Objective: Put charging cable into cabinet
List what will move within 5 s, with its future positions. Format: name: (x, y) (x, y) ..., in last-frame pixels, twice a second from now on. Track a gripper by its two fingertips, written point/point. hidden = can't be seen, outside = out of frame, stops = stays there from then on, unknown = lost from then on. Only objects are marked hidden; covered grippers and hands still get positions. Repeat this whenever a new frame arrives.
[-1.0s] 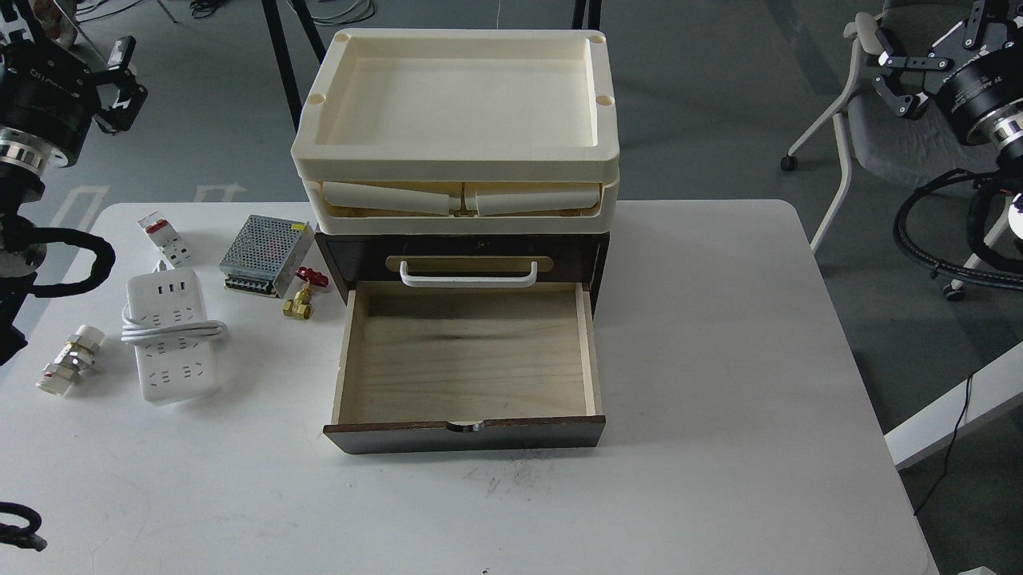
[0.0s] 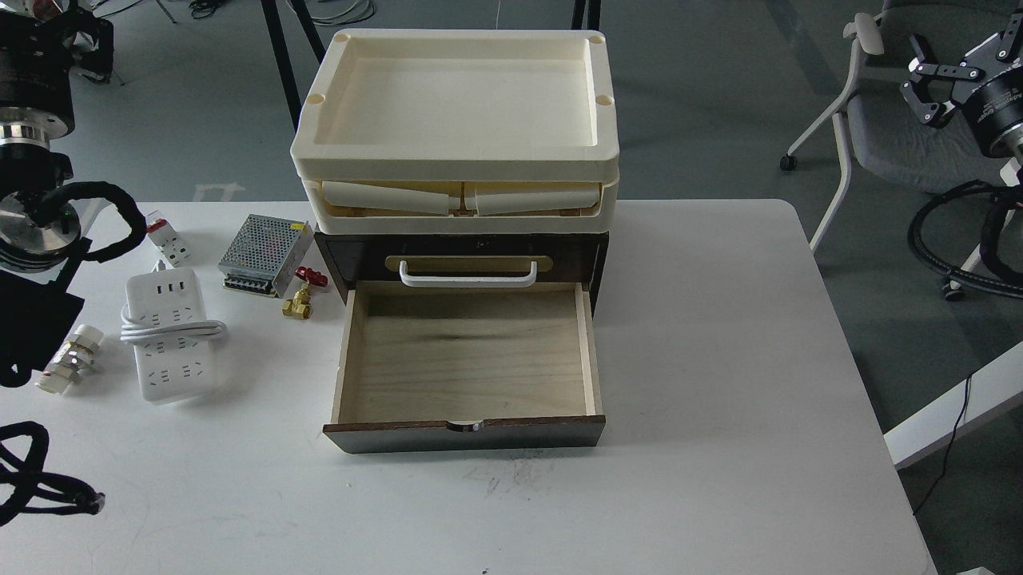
white power strip with cable: (171, 335) (171, 335) (171, 335) (171, 335) (171, 335) (171, 335) (173, 335) (171, 335) (175, 312) (148, 304) (307, 344)
robot's left gripper: outside (230, 7)/(249, 58) (199, 326)/(147, 285) (219, 321)/(167, 287) (206, 326)/(155, 293) (198, 334)/(160, 306) (185, 341)/(149, 314) (178, 330)/(164, 318) (175, 308)/(175, 308) (111, 283)/(111, 283) (253, 322)/(253, 322)
robot's right gripper: outside/(927, 36) outside/(946, 63) outside/(953, 92) outside/(960, 99) outside/(965, 110) outside/(965, 114) outside/(964, 121) outside/(965, 125) outside/(965, 133) outside/(970, 130) outside/(978, 139)

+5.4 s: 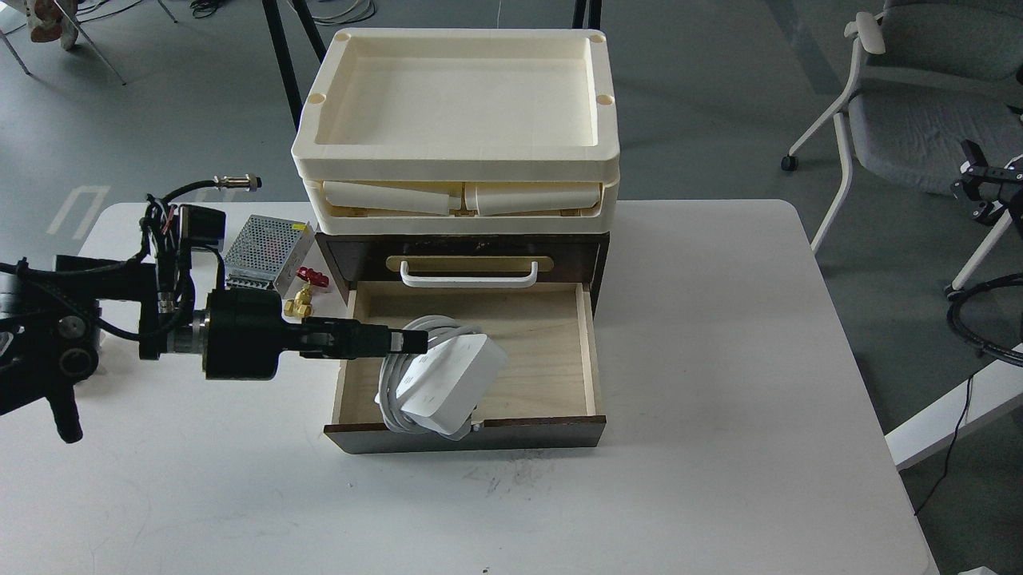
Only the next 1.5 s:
white power strip with cable: (441, 379) (443, 357) (445, 355) (459, 375)
robot's left gripper: (411, 338)/(411, 338) (427, 318)/(427, 318) (414, 322)/(412, 323) (455, 322)/(436, 350)

